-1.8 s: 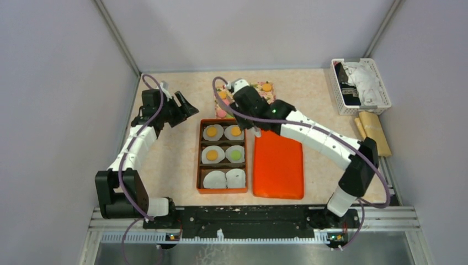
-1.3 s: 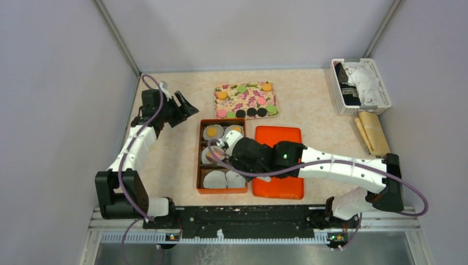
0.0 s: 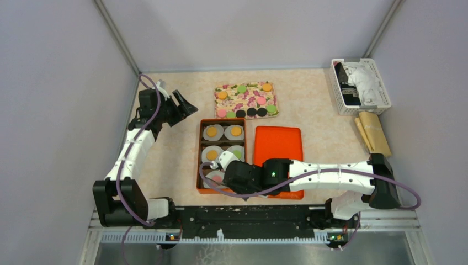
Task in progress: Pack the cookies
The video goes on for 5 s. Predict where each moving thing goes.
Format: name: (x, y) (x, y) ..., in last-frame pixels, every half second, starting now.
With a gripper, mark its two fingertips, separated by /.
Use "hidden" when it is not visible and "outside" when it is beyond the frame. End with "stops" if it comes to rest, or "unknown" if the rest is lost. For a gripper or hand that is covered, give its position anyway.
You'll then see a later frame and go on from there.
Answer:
orange cookie: (222, 94) (222, 94) (222, 94) (222, 94) (223, 93) (223, 92) (225, 90) (227, 98) (228, 118) (233, 165) (236, 175)
metal tongs: (238, 186) (234, 165) (237, 134) (238, 112) (236, 105) (235, 105) (237, 104) (244, 115) (252, 138) (260, 180) (261, 190)
robot's right gripper: (239, 189)/(244, 181) (238, 168)/(244, 161) (247, 123)/(253, 119) (240, 115)/(246, 112) (235, 115)/(242, 111) (232, 112)/(238, 108) (233, 109)/(239, 106) (243, 106)/(249, 103) (255, 145)/(261, 140) (264, 193)/(270, 187) (264, 194)/(269, 188)

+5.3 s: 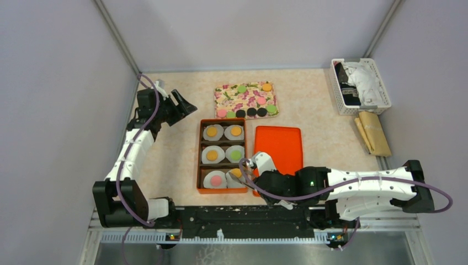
metal tongs: (260, 189) (261, 185) (266, 156) (305, 98) (294, 86) (299, 87) (298, 90) stops
robot's left gripper: (185, 115)/(196, 108) (185, 115)/(196, 108) (186, 114)/(195, 108) (187, 114)/(195, 109) (188, 114)/(196, 109) (189, 116)/(197, 111) (189, 116)/(197, 111) (189, 117)/(197, 111) (197, 114)/(207, 110) (205, 109)/(216, 106) (206, 110)/(216, 107)
robot's right gripper: (262, 193)/(269, 187) (263, 190)/(269, 185) (268, 164)/(274, 160) (295, 108)/(302, 108) (291, 102)/(296, 102) (297, 101)/(302, 100) (294, 98)/(304, 97) (294, 94)/(306, 93) (290, 124)/(301, 124) (297, 147)/(304, 147) (302, 152)/(302, 152)

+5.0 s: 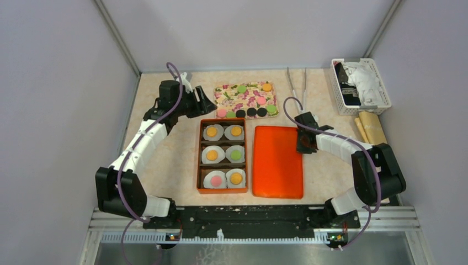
orange lid: (278, 162) (279, 156) (281, 139) (273, 122) (264, 107) (257, 109) (255, 108) (244, 85) (244, 86) (244, 89) (242, 95)
robot's left gripper: (205, 110)/(216, 107) (214, 105)/(225, 103) (227, 106)/(236, 106) (236, 115)/(244, 115) (241, 115)/(246, 116) (246, 115)/(246, 116) (245, 113)/(246, 113) (236, 90)/(237, 89) (232, 88)/(233, 86) (231, 89)/(231, 87) (228, 96)/(229, 93)
robot's right gripper: (302, 152)/(302, 152) (305, 141)/(305, 141) (305, 124)/(305, 124) (297, 99)/(297, 99) (290, 91)/(290, 91) (282, 93)/(282, 93) (277, 94)/(285, 94) (266, 108)/(278, 101) (250, 125)/(261, 115) (241, 127)/(250, 116) (241, 119)/(242, 118)

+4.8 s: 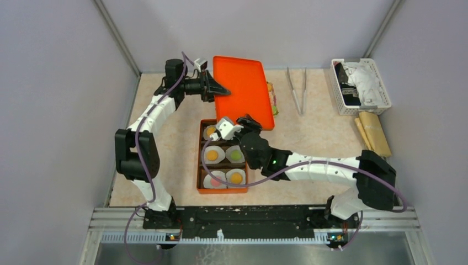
pink cookie: (216, 180) (216, 180) (216, 180) (216, 180) (216, 180) (216, 180) (216, 180) (227, 182) (269, 175) (288, 163) (294, 159)
orange cookie: (235, 179) (235, 179) (235, 179) (235, 179) (235, 179) (235, 179) (235, 179) (247, 177) (281, 160) (293, 146) (297, 142)
orange lid: (244, 93) (240, 100) (256, 93) (277, 83) (277, 86) (276, 84) (276, 82) (277, 78) (288, 72) (297, 61) (299, 61)
orange box with paper cups: (222, 156) (222, 156) (222, 156) (222, 156) (222, 156) (222, 156) (222, 156) (230, 157) (256, 153) (268, 147) (272, 145)
robot's left gripper: (230, 94)/(231, 92) (228, 98)/(229, 94) (227, 84)/(225, 77) (203, 78)/(203, 78) (186, 124)/(186, 124) (177, 134)/(177, 134) (190, 162)/(190, 162) (207, 185)/(207, 185) (243, 178)/(243, 178) (265, 165)/(265, 165) (247, 141)/(247, 141)
robot's right gripper: (239, 122)/(245, 115) (242, 119)/(243, 118) (252, 106)/(254, 105) (282, 77)/(285, 76) (292, 83)/(293, 83) (307, 79)/(306, 80) (305, 81)/(305, 81) (306, 75)/(306, 76) (315, 70)/(315, 71) (327, 58)/(327, 58) (325, 60)/(326, 60)

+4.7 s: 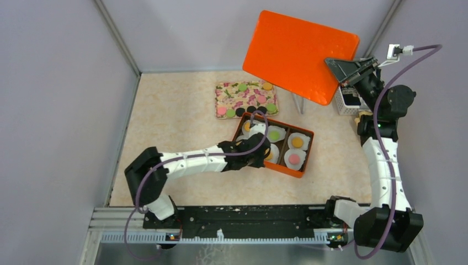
pink cookie: (294, 159) (294, 159) (294, 159) (294, 159) (291, 160) (279, 164) (272, 165) (274, 161) (275, 153) (273, 142) (272, 132)
orange cookie: (297, 142) (297, 142) (297, 142) (297, 142) (294, 143) (282, 146) (274, 148) (274, 143) (272, 135) (270, 125) (268, 117)
orange lid: (301, 57) (298, 63) (296, 67) (295, 70) (294, 71) (292, 73) (292, 74) (297, 70) (297, 72) (293, 81) (288, 91)
orange box with paper cups: (272, 145) (272, 145) (272, 145) (272, 145) (269, 146) (256, 150) (247, 152) (248, 149) (249, 143) (248, 135) (247, 128)
robot's left gripper: (262, 160)/(262, 160) (236, 137)/(236, 137) (232, 140)/(232, 140) (236, 141)/(236, 141) (229, 146)/(229, 146) (209, 157)/(209, 157) (227, 154)/(227, 154) (258, 187)/(258, 187) (274, 172)/(274, 172) (255, 155)/(255, 155) (250, 145)/(250, 145)
robot's right gripper: (327, 58)/(327, 58) (324, 62)/(325, 62) (322, 66)/(323, 66) (321, 68)/(321, 69) (320, 70)/(320, 70) (318, 72)/(319, 72) (318, 74)/(318, 74) (324, 65)/(325, 65) (324, 68)/(324, 68) (321, 73)/(322, 73) (309, 84)/(310, 84)

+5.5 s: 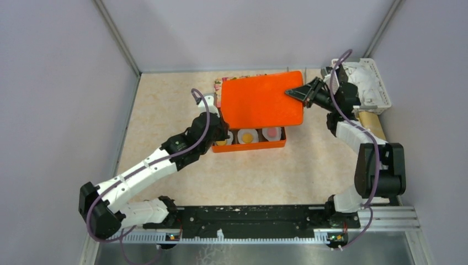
orange lid: (262, 100) (247, 112) (249, 118) (251, 119) (256, 120) (260, 121) (261, 122) (260, 123) stops
orange box with paper cups: (248, 128) (248, 128) (248, 128) (249, 128) (253, 127) (256, 127) stops
robot's left gripper: (228, 125)/(228, 125) (221, 133)/(221, 133) (220, 133)/(220, 133) (223, 134)/(223, 134) (226, 137)/(226, 137) (235, 137)/(235, 137) (240, 136)/(240, 136) (245, 136)/(245, 136) (249, 136)/(249, 136) stops
robot's right gripper: (285, 92)/(285, 93) (268, 100)/(268, 101) (265, 107)/(266, 108) (268, 109)/(268, 110) (273, 110)/(273, 111) (276, 112)/(278, 116) (282, 109)/(288, 116) (294, 106)/(302, 111) (304, 113)/(304, 113) (288, 106)/(288, 106) (282, 127)/(282, 127)

